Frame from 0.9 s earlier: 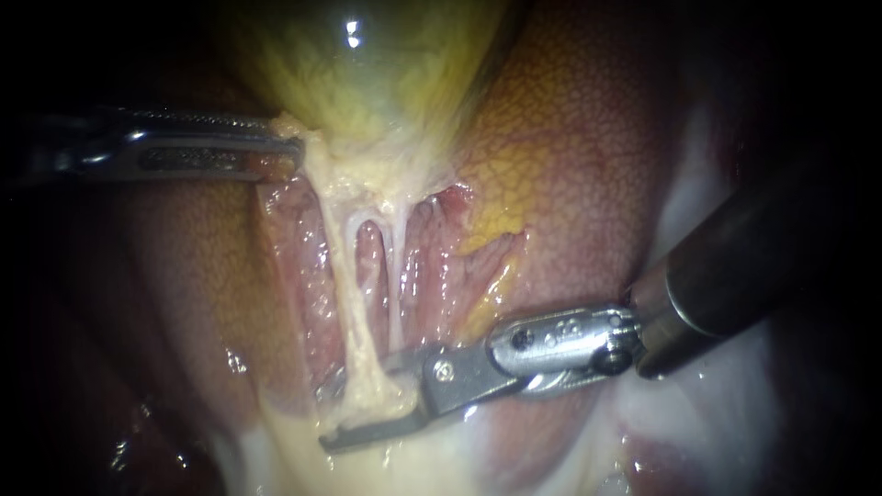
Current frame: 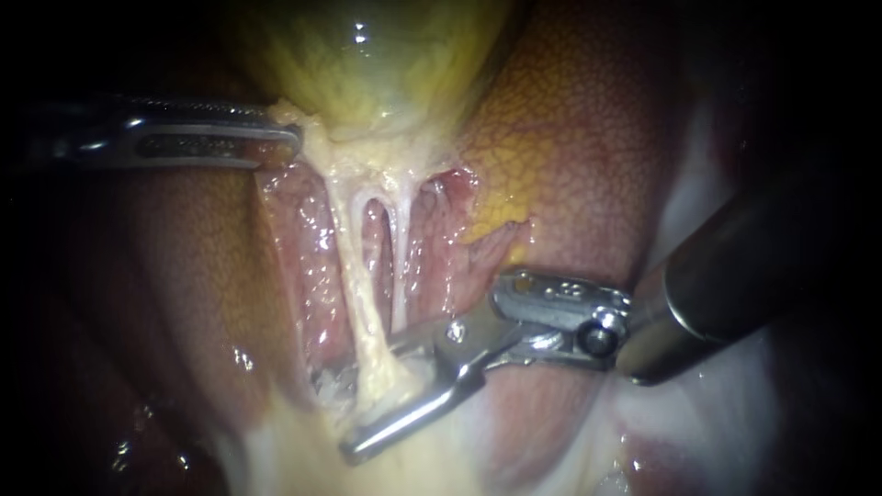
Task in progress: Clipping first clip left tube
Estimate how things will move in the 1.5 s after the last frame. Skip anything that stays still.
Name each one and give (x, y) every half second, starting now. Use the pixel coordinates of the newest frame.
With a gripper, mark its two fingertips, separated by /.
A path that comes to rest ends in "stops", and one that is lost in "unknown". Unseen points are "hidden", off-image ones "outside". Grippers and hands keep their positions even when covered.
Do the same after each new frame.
white surgical clip: (375, 393) (374, 377) (366, 376) (356, 358)
right gripper: (313, 376)/(346, 455) (311, 361)/(347, 436) (302, 371)/(334, 426) (295, 367)/(309, 400)

